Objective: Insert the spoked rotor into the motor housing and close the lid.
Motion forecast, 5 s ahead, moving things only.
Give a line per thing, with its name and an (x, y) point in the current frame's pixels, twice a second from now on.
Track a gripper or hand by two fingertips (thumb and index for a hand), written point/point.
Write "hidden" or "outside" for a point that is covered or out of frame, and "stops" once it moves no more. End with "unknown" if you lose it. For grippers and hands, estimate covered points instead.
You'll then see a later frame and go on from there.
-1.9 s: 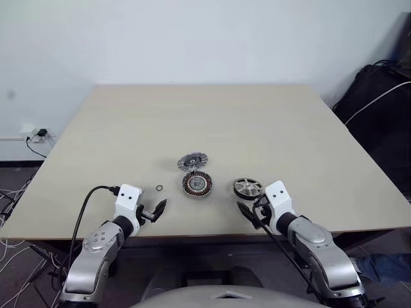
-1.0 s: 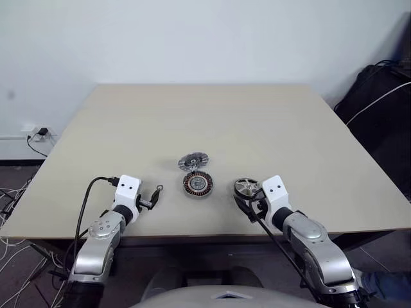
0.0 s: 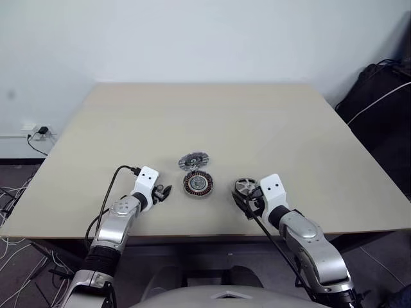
small metal ring: (159, 188) hidden hidden hidden hidden hidden (197, 184) hidden hidden hidden hidden
left gripper: (155, 183)/(172, 185) (161, 185)/(169, 187) (195, 178)/(200, 181) (207, 176)/(211, 179) (203, 178)/(207, 181) (202, 171)/(210, 176) (188, 181)/(193, 184) (174, 191)/(179, 191) stops
right gripper: (231, 191)/(256, 184) (231, 193)/(256, 185) (231, 193)/(255, 185) (230, 193)/(255, 185) (230, 191)/(255, 184) (230, 191)/(255, 184) (215, 179)/(225, 176) (196, 180)/(202, 178) (195, 182)/(200, 179) (193, 182)/(198, 179) (190, 182)/(195, 180)

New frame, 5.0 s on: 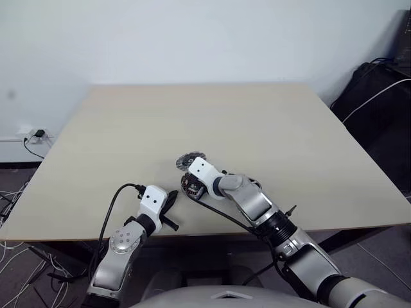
left gripper: (173, 191)/(178, 191) (174, 191)/(179, 192) (175, 192)/(179, 193) (175, 193)/(180, 193) (175, 193)/(180, 193) (176, 193)/(180, 194) stops
right gripper: (190, 182)/(195, 180) (191, 181)/(196, 179) (192, 180)/(197, 177) (193, 180)/(198, 177) (200, 178)/(205, 175) (221, 175)/(226, 172) (258, 184)/(260, 181) (263, 180)/(265, 176) (259, 191)/(252, 176) (255, 190)/(252, 181) (256, 192)/(255, 187)

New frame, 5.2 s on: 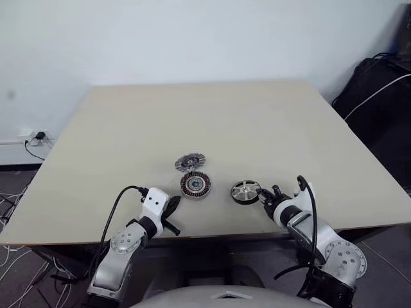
spoked rotor: (246, 193) (213, 183) (195, 181) (196, 180) (195, 180) (191, 180) (193, 181) (196, 182) (195, 183) stops
right gripper: (258, 194)/(258, 189) (226, 186)/(226, 180) (208, 183)/(208, 178) (208, 180)/(207, 175) (206, 180)/(205, 175) (202, 180)/(200, 174) (204, 181)/(201, 170) (208, 181)/(201, 166) (202, 182)/(200, 169) (196, 184)/(199, 173) (192, 185)/(198, 177)

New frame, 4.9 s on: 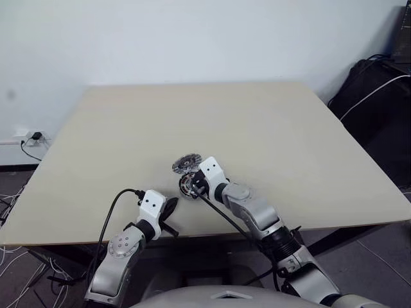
spoked rotor: (193, 185) (193, 185) (195, 184) (195, 184) (207, 188) (219, 192) (220, 191) (215, 187) (215, 187) (218, 186) (220, 186)
round motor housing: (193, 186) (193, 186) (195, 185) (195, 185) (207, 189) (219, 193) (220, 192) (215, 189) (215, 188) (218, 187) (220, 187)
gray hinged lid: (187, 164) (187, 164) (189, 163) (189, 163) (207, 171) (224, 178) (224, 176) (215, 168) hidden (223, 171) (226, 171)
right gripper: (191, 185)/(198, 176) (193, 185)/(197, 177) (195, 189)/(196, 180) (196, 189)/(196, 180) (206, 194)/(209, 183) (217, 198)/(223, 186) (212, 198)/(221, 181) (200, 197)/(211, 175) (202, 193)/(212, 175) (215, 200)/(218, 176) (218, 200)/(220, 177)

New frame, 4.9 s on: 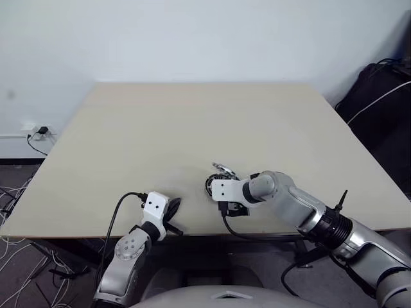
gray hinged lid: (225, 171) (226, 171) (230, 172) (225, 171) (228, 172) (229, 175) (229, 175) (229, 175) (223, 177) (215, 181) (212, 187)
left gripper: (177, 198)/(181, 198) (177, 198)/(181, 198) (177, 198)/(181, 198) (177, 198)/(182, 198) (177, 198)/(182, 198) (177, 197)/(181, 197) (175, 191)/(180, 191) (175, 187)/(180, 187) (175, 189)/(179, 190) (174, 192)/(179, 193) (174, 193)/(178, 194)
right gripper: (218, 201)/(220, 176) (219, 195)/(221, 180) (219, 193)/(225, 180) (205, 192)/(214, 180) (185, 192)/(198, 175) (184, 144)/(198, 135) (214, 143)/(228, 137) (237, 169)/(250, 164) (225, 177)/(237, 171) (207, 180)/(219, 174) (202, 184)/(213, 178)

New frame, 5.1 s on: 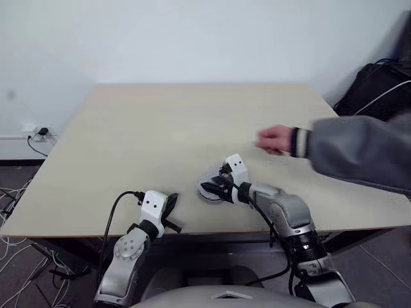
gray hinged lid: (211, 188) (212, 184) (227, 173) (226, 176) (226, 178) (225, 178) (225, 178) (215, 181) (211, 189) stops
right gripper: (200, 184)/(211, 178) (186, 171)/(195, 160) (187, 171)/(195, 160) (187, 171)/(196, 161) (202, 154)/(214, 146) (240, 165)/(252, 158) (229, 175)/(240, 169) (216, 180)/(226, 176) (208, 184)/(218, 178) (209, 175)/(225, 162) (204, 180)/(220, 165)
human hand: (255, 144)/(259, 139) (201, 178)/(195, 173) (220, 162)/(218, 158) (227, 171)/(221, 163) outside outside outside outside outside outside outside

